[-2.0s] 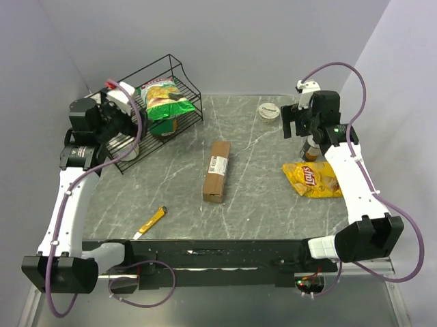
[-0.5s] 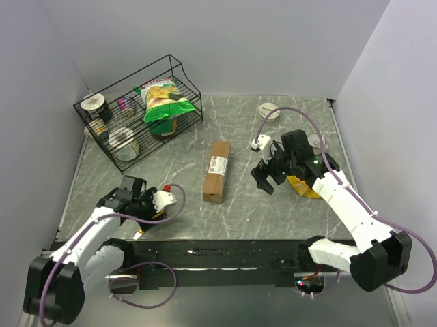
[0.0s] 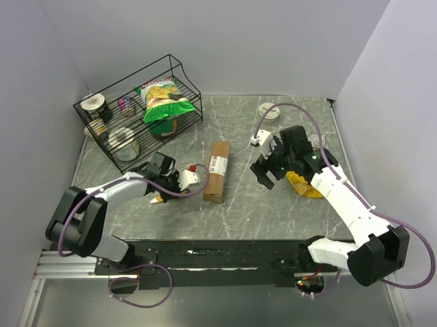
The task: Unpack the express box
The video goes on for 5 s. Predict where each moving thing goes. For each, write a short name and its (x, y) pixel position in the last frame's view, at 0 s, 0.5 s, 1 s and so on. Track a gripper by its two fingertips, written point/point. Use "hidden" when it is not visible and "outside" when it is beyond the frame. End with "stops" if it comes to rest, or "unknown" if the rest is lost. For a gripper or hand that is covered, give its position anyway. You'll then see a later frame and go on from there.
yellow utility knife: (170, 196) (183, 183) (190, 179) (194, 179) (203, 178) (218, 170) (225, 165) (226, 159) (226, 150) (228, 141) (230, 137)
robot's left gripper: (177, 195)/(178, 196) (190, 184)/(190, 186) (199, 178)/(198, 179) (201, 178)/(201, 179) (203, 173)/(203, 180) (194, 156)/(199, 176) (203, 157)/(206, 171) (211, 159)/(211, 162) (212, 156)/(212, 156) (216, 148)/(216, 148) (218, 145)/(218, 145)
robot's right gripper: (259, 180)/(272, 162) (243, 177)/(246, 152) (221, 186)/(216, 165) (210, 186)/(205, 169) (206, 177)/(206, 177) (234, 164)/(234, 163) (232, 165)/(233, 164) (232, 158)/(232, 156) (235, 154)/(240, 139) (235, 147)/(236, 134) (228, 148)/(228, 137)

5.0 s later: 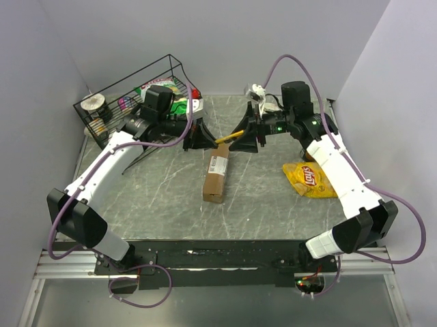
yellow utility knife: (229, 137) (231, 134) (231, 131) (232, 126) (232, 128) (233, 130) (243, 131) (271, 135) (287, 137) (282, 138) (272, 142)
robot's left gripper: (218, 145)/(218, 146) (221, 144)/(221, 144) (219, 144)/(219, 144) (220, 139)/(220, 140) (223, 142)/(223, 143) (223, 144)/(223, 145) (208, 131)/(212, 143) (190, 191)/(192, 200) (217, 191)/(217, 201) (222, 158)/(225, 169) (193, 153)/(207, 156)
robot's right gripper: (228, 148)/(228, 137) (226, 142)/(227, 134) (231, 143)/(233, 128) (229, 138)/(231, 126) (224, 140)/(225, 130) (225, 135)/(225, 134) (241, 124)/(242, 122) (265, 135)/(267, 133) (283, 136)/(286, 135) (277, 137)/(279, 136) (269, 135)/(271, 134)

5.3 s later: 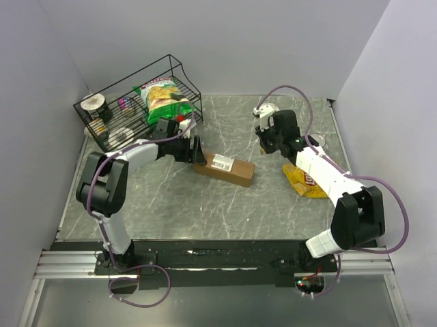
brown cardboard box: (224, 170) (226, 171) (227, 174) (231, 173) (231, 173) (231, 174) (231, 175) (225, 182) (218, 188) stops
yellow utility knife: (266, 144) (262, 153) (257, 149) (254, 132) (260, 147) (255, 160) (259, 153) (244, 162) (234, 169) (240, 148) (240, 131)
robot's left gripper: (194, 161)/(206, 162) (199, 161)/(202, 162) (198, 165)/(200, 167) (202, 160)/(204, 161) (200, 150)/(212, 157) (198, 159)/(210, 165) (196, 158)/(207, 165) (192, 175)/(199, 183) (188, 174)/(197, 182) (181, 149)/(193, 157) (190, 158)/(201, 163)
robot's right gripper: (261, 144)/(263, 142) (254, 154)/(256, 153) (254, 153)/(256, 152) (248, 129)/(250, 127) (257, 143)/(259, 142) (248, 164)/(249, 162) (257, 158)/(259, 156) (236, 151)/(238, 149) (227, 175)/(228, 173) (238, 148)/(240, 146) (237, 128)/(239, 127)

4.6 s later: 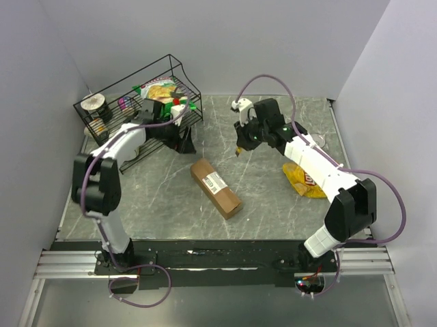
yellow utility knife: (241, 144) (240, 130) (225, 136) (210, 143) (206, 150) (206, 148) (206, 150) (206, 153) stops
robot's left gripper: (185, 145)/(196, 152) (191, 159)/(201, 163) (193, 165)/(202, 168) (192, 172)/(198, 173) stops
robot's right gripper: (238, 144)/(240, 142) (235, 129)/(237, 127) (228, 137)/(230, 135) (206, 141)/(207, 139) (201, 152)/(203, 150) (201, 146)/(203, 144) (203, 151)/(205, 150) (201, 152)/(203, 151) stops

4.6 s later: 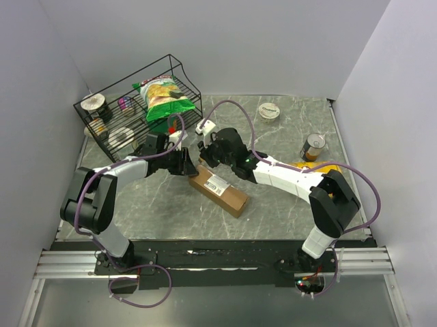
yellow utility knife: (206, 155) (206, 155) (206, 155) (206, 155) (208, 153) (208, 155) (208, 155) (208, 155) (210, 156) (212, 157) (214, 159)
robot's right gripper: (201, 155)/(202, 153) (200, 155)/(202, 153) (200, 155)/(202, 153) (201, 154)/(203, 152) (204, 152)/(206, 150) (205, 154)/(207, 152) (205, 154)/(207, 152) (205, 154)/(207, 152) (205, 155)/(207, 153) (208, 157)/(210, 155) (212, 161)/(214, 159)

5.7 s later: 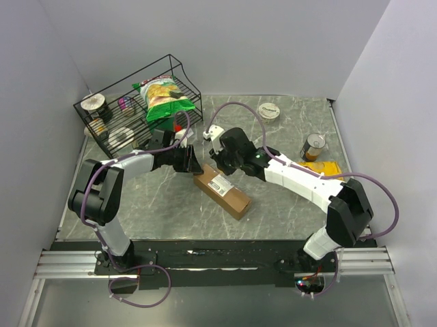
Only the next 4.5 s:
yellow utility knife: (221, 163) (226, 167) (233, 174) (237, 181) (236, 178) (228, 173) (224, 173) (227, 175) (231, 176) (235, 178)
robot's left gripper: (198, 173)/(203, 173) (198, 172)/(203, 172) (198, 172)/(202, 172) (198, 172)/(203, 172) (187, 176)/(190, 176) (186, 173)/(193, 174) (204, 170)/(212, 174) (205, 179)/(210, 183) (208, 181)/(211, 183) (209, 181)/(211, 183)
robot's right gripper: (218, 167)/(220, 165) (222, 171)/(224, 169) (231, 179)/(233, 177) (233, 185)/(235, 183) (231, 181)/(232, 179) (217, 174)/(218, 171) (219, 177)/(220, 174) (223, 179)/(224, 177) (229, 181)/(230, 179) (232, 182)/(232, 180)

